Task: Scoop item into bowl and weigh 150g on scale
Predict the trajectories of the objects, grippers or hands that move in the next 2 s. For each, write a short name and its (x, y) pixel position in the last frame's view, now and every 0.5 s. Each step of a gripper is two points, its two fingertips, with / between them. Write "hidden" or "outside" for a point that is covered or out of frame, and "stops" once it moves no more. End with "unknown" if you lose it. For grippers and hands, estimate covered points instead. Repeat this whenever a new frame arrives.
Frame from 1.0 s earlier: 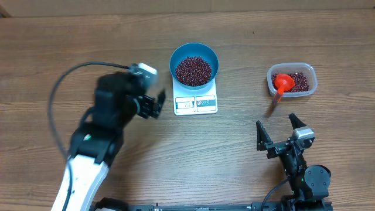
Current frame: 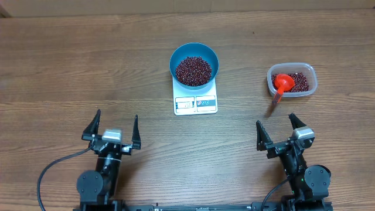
robot's left gripper: (102, 113)/(136, 117) (105, 122)/(137, 126) stops

